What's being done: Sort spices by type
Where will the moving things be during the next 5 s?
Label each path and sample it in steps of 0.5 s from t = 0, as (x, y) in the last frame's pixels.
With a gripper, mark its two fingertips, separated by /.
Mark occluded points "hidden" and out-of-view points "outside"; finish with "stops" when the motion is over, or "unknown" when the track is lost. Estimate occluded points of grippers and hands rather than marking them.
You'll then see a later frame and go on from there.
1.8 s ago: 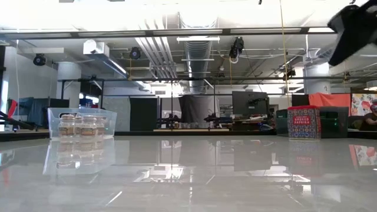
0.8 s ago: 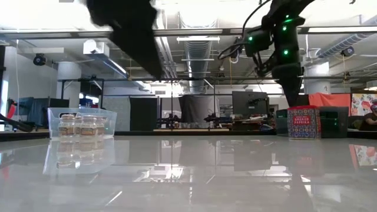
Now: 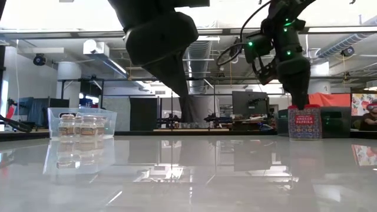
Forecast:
smoked paprika tin: (305, 122) (305, 122) (291, 119) (277, 116) (254, 115) (208, 120) (191, 122) (191, 122) (191, 122) (192, 122) (186, 118)
robot's left gripper: (177, 84)/(184, 96) (171, 84)/(176, 97) (136, 111)/(140, 127) (226, 103)/(238, 100) (196, 90)/(206, 84) (149, 75)/(153, 66) (161, 68)/(164, 57) (187, 66)/(188, 55) (203, 95)/(206, 93) (203, 114)/(203, 114) (200, 117)/(200, 117)
robot's right gripper: (301, 110)/(302, 112) (310, 117)/(305, 118) (307, 118)/(300, 118) (307, 120)/(302, 120) (254, 106)/(252, 109) (206, 112)/(205, 114) (185, 89)/(189, 90) (232, 62)/(237, 62) (270, 74)/(282, 75) (282, 90)/(292, 87) (283, 89)/(290, 86)

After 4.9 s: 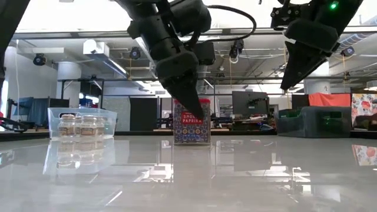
smoked paprika tin: (192, 122) (139, 86) (28, 22) hidden hidden hidden hidden hidden hidden hidden hidden
robot's left gripper: (200, 118)/(201, 118) (163, 87)/(151, 82) (25, 28)/outside outside outside outside outside outside outside outside outside
robot's right gripper: (284, 90)/(291, 86) (277, 85)/(282, 82) (258, 71)/(263, 73) (273, 49)/(274, 65) (296, 60)/(292, 83) (298, 64)/(292, 90) (306, 40)/(293, 76) (312, 35)/(297, 75) (311, 30)/(296, 72) (315, 29)/(298, 73) (318, 28)/(300, 72)

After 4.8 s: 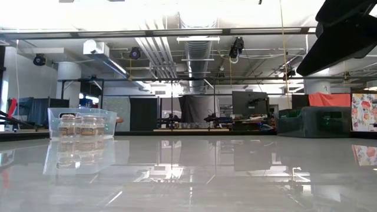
robot's left gripper: outside outside outside outside (91, 13)/(102, 7) (121, 42)/(136, 47) (160, 69)/(174, 77) (190, 65)/(199, 69) (131, 70)/(133, 73) (122, 60)/(118, 56) (105, 46)/(100, 38)
robot's right gripper: (318, 28)/(300, 72) (317, 26)/(299, 71) outside/(287, 55) (267, 9)/(253, 51) (223, 35)/(218, 54) (199, 53)/(202, 61) (229, 34)/(230, 45) (229, 72)/(235, 75) (240, 39)/(240, 46) (228, 17)/(233, 33) (247, 14)/(246, 17)

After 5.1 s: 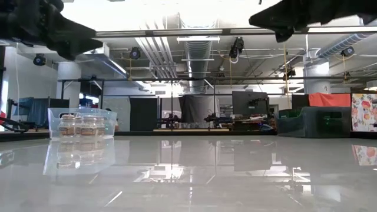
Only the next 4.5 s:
robot's left gripper: (102, 43)/(96, 33) (95, 41)/(83, 27) (91, 40)/(72, 25) (92, 50)/(74, 36) (93, 54)/(75, 40) (93, 54)/(75, 41) (93, 56)/(75, 43) stops
robot's right gripper: (249, 20)/(248, 21) (283, 25)/(282, 26) (294, 38)/(293, 38) (306, 36)/(305, 37) (311, 74)/(310, 74) (326, 84)/(325, 84) (314, 51)/(313, 52) stops

